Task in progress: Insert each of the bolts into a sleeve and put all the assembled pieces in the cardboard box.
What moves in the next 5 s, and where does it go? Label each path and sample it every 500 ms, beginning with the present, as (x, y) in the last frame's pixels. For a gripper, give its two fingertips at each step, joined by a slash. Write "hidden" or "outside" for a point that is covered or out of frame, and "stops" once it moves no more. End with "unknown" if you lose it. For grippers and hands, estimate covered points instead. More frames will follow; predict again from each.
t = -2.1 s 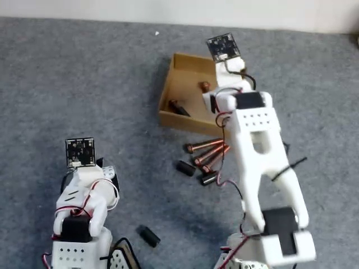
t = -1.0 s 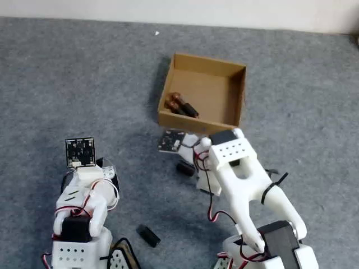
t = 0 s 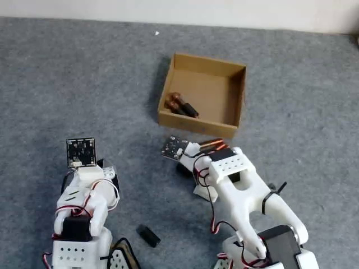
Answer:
copper bolt: (216, 159) (216, 159) (215, 159) (215, 159) (215, 159) (215, 159) (215, 159) (208, 157) (185, 150) hidden (135, 155)
copper bolt: (209, 154) (209, 154) (209, 154) (209, 154) (209, 154) (209, 154) hidden hidden (179, 141) stops
copper bolt: (204, 146) (204, 146) (204, 146) (204, 146) (204, 146) (204, 146) hidden hidden (196, 135) stops
black sleeve: hidden hidden hidden (233, 154) (247, 152) (261, 149) (267, 149) stops
black sleeve: (186, 169) (186, 169) (186, 168) (186, 168) (186, 168) (186, 168) (186, 168) (185, 170) (182, 174) stops
left gripper: (103, 159)/(106, 160) (105, 161)/(108, 162) (107, 162)/(109, 164) (119, 161)/(123, 165) (147, 155)/(154, 161) (175, 149)/(185, 158) (194, 148)/(205, 160) (198, 152)/(206, 161) (180, 148)/(186, 153) (151, 144)/(157, 149) (132, 149)/(134, 155)
right gripper: (207, 184)/(213, 173) (213, 173)/(221, 166) (219, 162)/(229, 158) (228, 154)/(239, 153) (242, 151)/(253, 151) (256, 148)/(267, 150) (262, 146)/(273, 149) stops

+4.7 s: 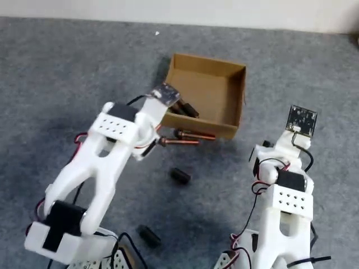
copper bolt: hidden (135, 155) (134, 158) (134, 161) (133, 164) (133, 164) (133, 163) (133, 163) (125, 163) (119, 158) (123, 133)
black sleeve: (267, 149) (267, 149) (268, 147) (268, 145) (269, 143) (269, 143) (269, 143) (269, 143) (268, 145) (261, 146) (227, 146)
left gripper: (140, 144)/(145, 150) (127, 152)/(127, 159) (125, 149)/(129, 155) (124, 146)/(132, 151) (122, 143)/(134, 147) (117, 158)/(133, 151) (120, 165)/(135, 155) (121, 164)/(130, 157) (116, 162)/(123, 156) (112, 154)/(119, 150) (119, 123)/(126, 122)
right gripper: (262, 146)/(273, 149) (262, 146)/(273, 149) (262, 145)/(273, 148) (263, 144)/(273, 146) (263, 142)/(274, 145) (263, 142)/(274, 145) (263, 142)/(274, 145) (263, 143)/(274, 145) (263, 144)/(273, 147) (255, 146)/(266, 148) (219, 149)/(233, 147)

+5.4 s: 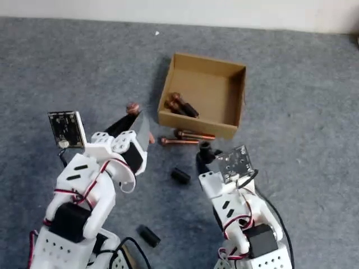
copper bolt: (141, 122) (171, 129) (182, 135) (181, 137) (183, 145) (189, 159) (208, 157) (220, 152) (222, 140) (219, 112) (212, 90)
black sleeve: (206, 152) (198, 157) (192, 161) (190, 164) (190, 163) (192, 165) (209, 158) (220, 152) (222, 140) (219, 112) (213, 91)
left gripper: (135, 112)/(142, 110) (165, 120)/(174, 119) (177, 124)/(186, 124) (175, 127)/(184, 126) (176, 134)/(186, 135) (179, 149)/(198, 159) (163, 154)/(188, 160) (126, 154)/(141, 156) (108, 157)/(113, 158) (104, 160)/(108, 162) (100, 164)/(104, 165)
right gripper: (199, 153)/(213, 149) (191, 157)/(204, 151) (185, 160)/(198, 154) (183, 162)/(196, 156) (183, 162)/(196, 155) (184, 162)/(197, 156) (200, 154)/(214, 149) (212, 150)/(227, 146) (214, 140)/(228, 136) (212, 114)/(225, 110) (205, 94)/(218, 90)

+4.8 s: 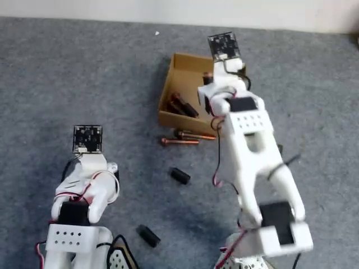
copper bolt: (212, 90) hidden hidden (201, 108) stops
black sleeve: (213, 91) hidden hidden (203, 110) stops
black sleeve: (180, 175) (180, 175) (180, 175) (180, 175) hidden hidden hidden hidden (224, 151) (236, 150) (246, 149)
left gripper: (102, 163)/(105, 164) (97, 165)/(101, 166) (93, 166)/(96, 167) (93, 166)/(96, 167) (93, 166)/(96, 167) (93, 166)/(96, 167) (93, 166)/(96, 167) (103, 166)/(107, 167) (112, 157)/(116, 159) (125, 143)/(131, 144) (153, 142)/(165, 138)
right gripper: (207, 91)/(218, 89) (203, 97)/(217, 93) (199, 103)/(216, 97) (179, 164)/(195, 154) (174, 180)/(188, 168) (177, 180)/(185, 171) (178, 179)/(186, 171) (203, 157)/(213, 152) (218, 150)/(230, 147) (229, 147)/(242, 146) (239, 147)/(252, 147)

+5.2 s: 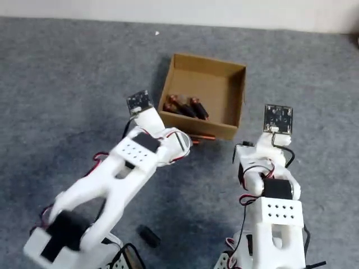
copper bolt: (179, 141) (180, 142) (178, 140) (163, 145) (150, 150) (145, 152) (139, 143) (140, 137) (149, 133) (167, 142) (170, 150)
copper bolt: (196, 135) (196, 135) (193, 136) (179, 138) (168, 140) (168, 140) (168, 140) (168, 140) (168, 140) hidden (168, 140)
black sleeve: (248, 150) (248, 150) (248, 150) (248, 150) (243, 150) (232, 151) (225, 152) (215, 153) (194, 164) (183, 171) (182, 172)
left gripper: (164, 144)/(179, 137) (168, 144)/(179, 135) (171, 139)/(179, 134) (157, 142)/(164, 138) (144, 145)/(151, 141) (139, 145)/(146, 142) (135, 133)/(142, 132) (133, 121)/(141, 120) (146, 113)/(151, 113) (166, 121)/(172, 122) (169, 129)/(175, 130)
right gripper: (242, 147)/(254, 147) (242, 147)/(254, 147) (242, 147)/(254, 147) (242, 147)/(254, 147) (237, 148)/(249, 148) (225, 149)/(238, 148) (218, 151)/(231, 149) (207, 151)/(221, 149) (185, 163)/(198, 155) (174, 168)/(187, 159) (171, 169)/(185, 160)

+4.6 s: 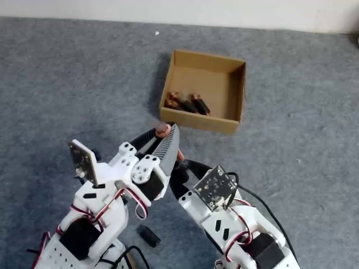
copper bolt: (171, 143) (170, 151) (168, 151) (164, 150) (165, 150) (171, 157) (183, 164) (197, 164) (202, 158) (204, 143) (203, 121)
black sleeve: (181, 173) (182, 172) (183, 171) (183, 172) (184, 172) (184, 174) (188, 172) (197, 165) (203, 160) (204, 144) (203, 122)
left gripper: (171, 123)/(177, 124) (169, 131)/(174, 132) (165, 129)/(171, 131) (161, 128)/(167, 129) (163, 129)/(169, 131) (171, 138)/(177, 140) (178, 154)/(190, 160) (173, 158)/(189, 170) (144, 136)/(151, 141) (126, 131)/(130, 133) (114, 138)/(118, 140)
right gripper: (172, 169)/(185, 160) (171, 169)/(185, 160) (172, 170)/(187, 160) (172, 170)/(187, 160) (172, 170)/(187, 160) (173, 171)/(187, 161) (178, 168)/(192, 158) (188, 157)/(202, 149) (193, 150)/(207, 143) (194, 135)/(209, 129) (194, 114)/(208, 108)

